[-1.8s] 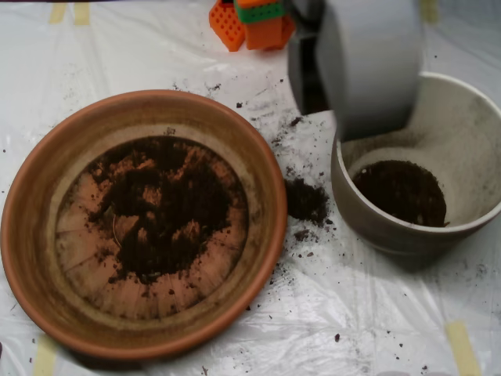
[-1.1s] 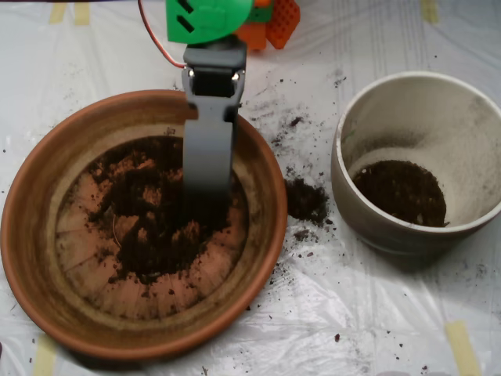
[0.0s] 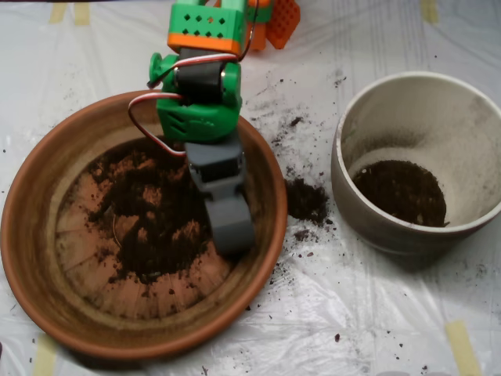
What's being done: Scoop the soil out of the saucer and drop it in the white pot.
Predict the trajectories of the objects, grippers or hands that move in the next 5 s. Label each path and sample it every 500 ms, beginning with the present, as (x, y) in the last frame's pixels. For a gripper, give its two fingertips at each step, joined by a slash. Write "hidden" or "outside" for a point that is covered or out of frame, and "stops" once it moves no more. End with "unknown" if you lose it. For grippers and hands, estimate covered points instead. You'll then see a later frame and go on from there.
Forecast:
gripper: (215, 193)/(230, 251) (203, 197)/(212, 230) (203, 195)/(206, 208) (208, 188)/(208, 189) (228, 179)/(228, 180) (244, 153)/(244, 153) (381, 131)/(382, 131) (442, 128)/outside (405, 119)/(487, 130) (215, 105)/(196, 117) (164, 114)/(121, 138)

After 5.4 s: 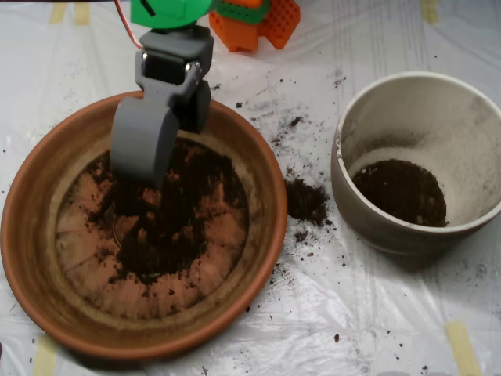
dark soil: (164, 204) (164, 204) (164, 204) (164, 204) (164, 201) (165, 194) stops
gripper: (171, 141)/(132, 180) (163, 173)/(118, 234) (161, 206)/(126, 280) (159, 220)/(140, 280) (166, 209)/(154, 247) (169, 195)/(165, 210) (158, 212)/(158, 213) (215, 170)/(215, 170) (279, 114)/(279, 113) (403, 125)/(403, 125) (426, 136)/(496, 154)

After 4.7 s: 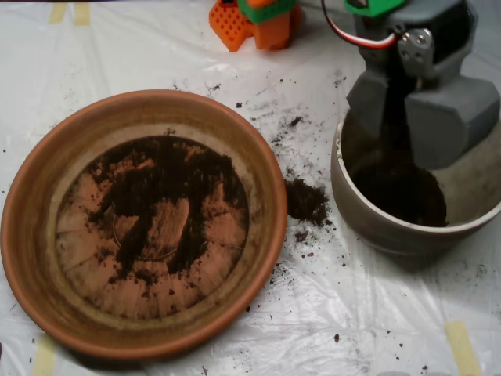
gripper: (421, 143)/(455, 152) (421, 136)/(486, 156) (302, 113)/(317, 124) (189, 143)/(159, 179) (159, 176)/(124, 231) (145, 203)/(106, 286) (138, 216)/(116, 268) (144, 191)/(126, 238) (147, 184)/(136, 208) (135, 195)/(134, 197) (135, 193)/(135, 193)

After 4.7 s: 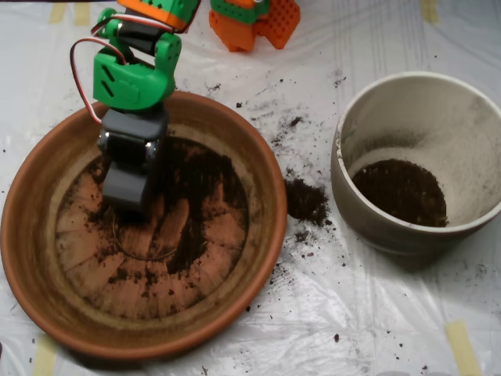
gripper: (125, 202)/(125, 202) (158, 175)/(158, 175) (251, 133)/(251, 133) (406, 129)/(406, 129) (426, 138)/outside (257, 147)/(249, 178) (130, 148)/(80, 172) (131, 174)/(84, 204) (109, 194)/(70, 222) (135, 188)/(117, 204) (136, 180)/(123, 190)

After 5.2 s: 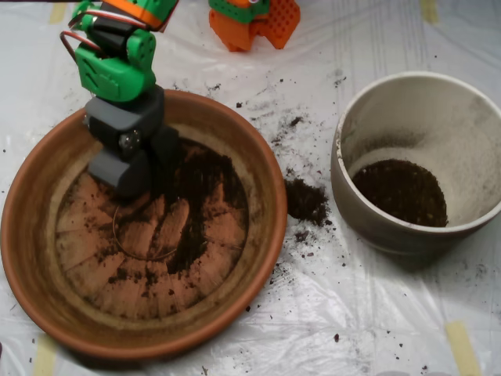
gripper: (131, 177)/(123, 183) (125, 172)/(125, 172) (206, 144)/(206, 144) (316, 116)/(316, 116) (410, 128)/(460, 143) (335, 148)/(373, 189) (210, 162)/(198, 221) (195, 169)/(181, 248) (193, 190)/(182, 268) (189, 205)/(185, 256) (185, 184)/(183, 213)

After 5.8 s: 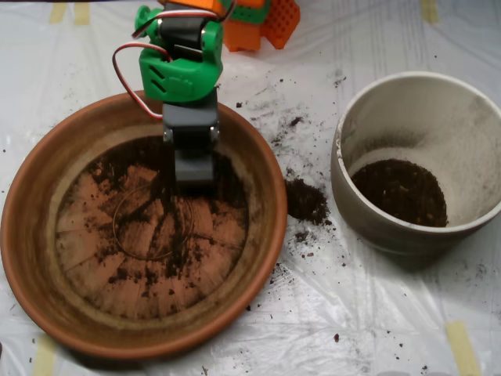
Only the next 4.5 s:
gripper: (193, 176)/(193, 176) (221, 161)/(221, 161) (295, 126)/(295, 126) (410, 126)/(434, 130) (385, 123)/(451, 142) (214, 112)/(198, 139) (160, 134)/(128, 172) (173, 171)/(151, 214) (164, 178)/(157, 195) (157, 175)/(156, 178)

